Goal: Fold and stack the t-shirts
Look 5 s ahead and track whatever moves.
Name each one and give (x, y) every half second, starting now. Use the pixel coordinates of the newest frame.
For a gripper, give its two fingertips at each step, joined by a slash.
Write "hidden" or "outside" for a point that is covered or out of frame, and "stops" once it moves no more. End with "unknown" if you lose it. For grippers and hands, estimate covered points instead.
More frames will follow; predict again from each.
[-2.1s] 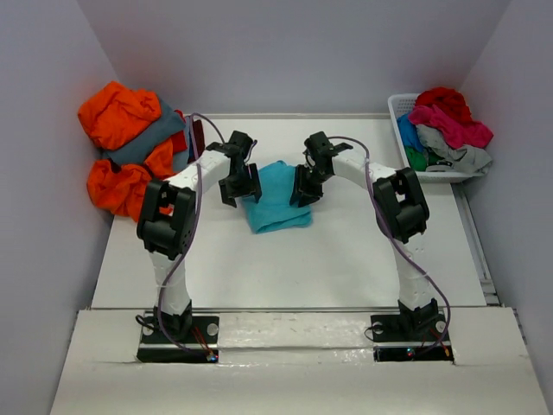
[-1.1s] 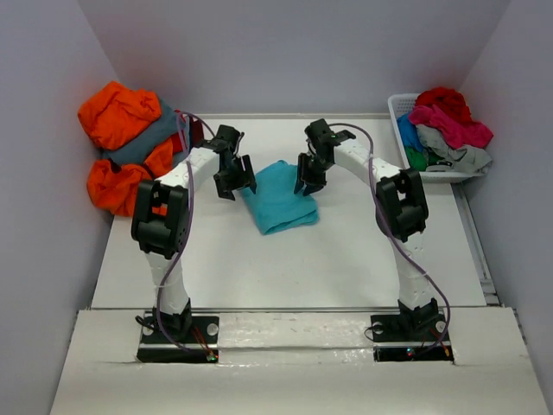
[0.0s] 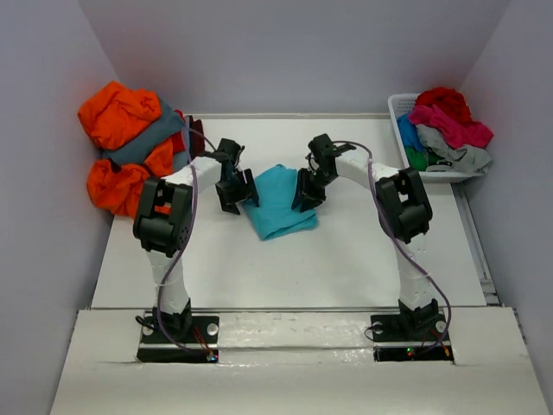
robot's left gripper: (240, 214)/(259, 206) (256, 229)/(270, 218) (247, 220)/(263, 210) (243, 211)/(259, 200) (242, 198)/(257, 188) (237, 198)/(254, 188) (234, 213)/(251, 203) (252, 220)/(270, 212) (277, 202)/(294, 195) (272, 221)/(290, 213) (265, 228)/(283, 221)
robot's right gripper: (294, 209)/(301, 211) (293, 211)/(301, 214) (290, 205)/(297, 208) (287, 202)/(295, 204) (291, 210)/(298, 213) (292, 205)/(300, 208) (291, 190)/(298, 192) (285, 188)/(292, 190) stops

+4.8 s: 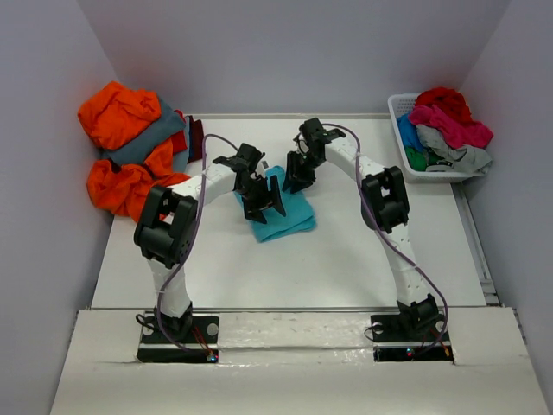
turquoise folded t-shirt: (276, 204) (277, 205) (281, 205) (295, 212) (307, 218) (307, 218) (307, 217) (306, 220) (301, 219) (295, 213) (293, 211)
robot's left gripper: (267, 222)/(285, 215) (265, 229)/(283, 222) (249, 225)/(268, 217) (253, 197)/(270, 189) (251, 187)/(268, 180) (270, 214)/(290, 210) (289, 232)/(308, 230) (285, 236)/(303, 232) (267, 210)/(284, 203) (272, 187)/(289, 180) (260, 192)/(278, 186)
robot's right gripper: (285, 190)/(292, 192) (286, 190)/(293, 192) (292, 193)/(300, 195) (309, 215)/(317, 217) (310, 230)/(319, 231) (297, 185)/(306, 186) (304, 191)/(313, 193) (311, 194)/(319, 196) (322, 211)/(330, 213) (326, 223)/(335, 225) (317, 206)/(326, 207)

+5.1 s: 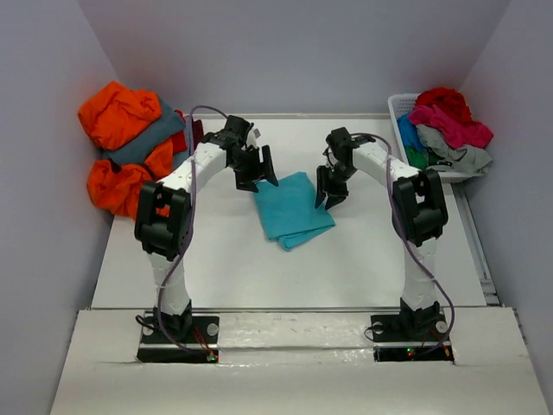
turquoise folded t-shirt: (292, 210) (292, 210) (292, 210) (292, 210) (293, 210) (302, 207) (304, 205) (283, 177) (262, 148) (226, 117) (170, 91)
robot's left gripper: (259, 191)/(278, 185) (250, 228)/(269, 219) (258, 231)/(272, 220) (265, 227)/(276, 213) (272, 223)/(281, 208) (292, 215)/(302, 202) (301, 211)/(303, 207) (298, 195)/(301, 193) (263, 152)/(267, 151) (223, 123)/(227, 121) (169, 90)/(174, 88)
robot's right gripper: (316, 207)/(325, 209) (314, 212)/(322, 214) (314, 212)/(322, 214) (313, 213)/(322, 214) (313, 213)/(322, 214) (313, 213)/(321, 214) (313, 213)/(321, 214) (322, 197)/(335, 200) (332, 199)/(345, 203) (336, 219)/(350, 224) (339, 223)/(353, 227)

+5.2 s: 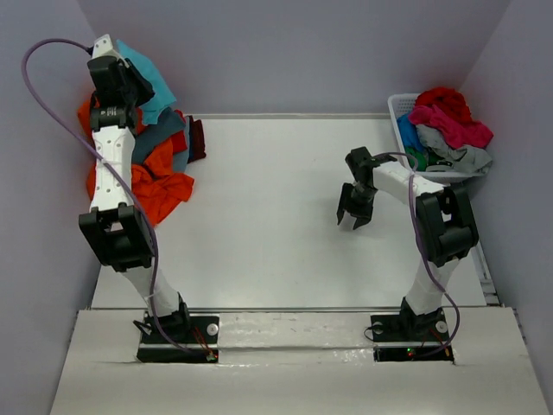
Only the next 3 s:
turquoise folded t-shirt: (144, 83) (119, 109) (114, 114) (113, 115) (112, 115) stops
robot's left gripper: (145, 86)/(150, 84) (123, 117)/(127, 113) (122, 135)/(138, 116) (97, 129)/(118, 107) (117, 117)/(139, 100) (111, 120)/(132, 102) (123, 117)/(146, 101)
robot's right gripper: (340, 224)/(353, 228) (340, 227)/(354, 231) (337, 226)/(351, 230) (334, 224)/(348, 227) (330, 219)/(344, 222) (328, 215)/(342, 218) (329, 203)/(343, 206)

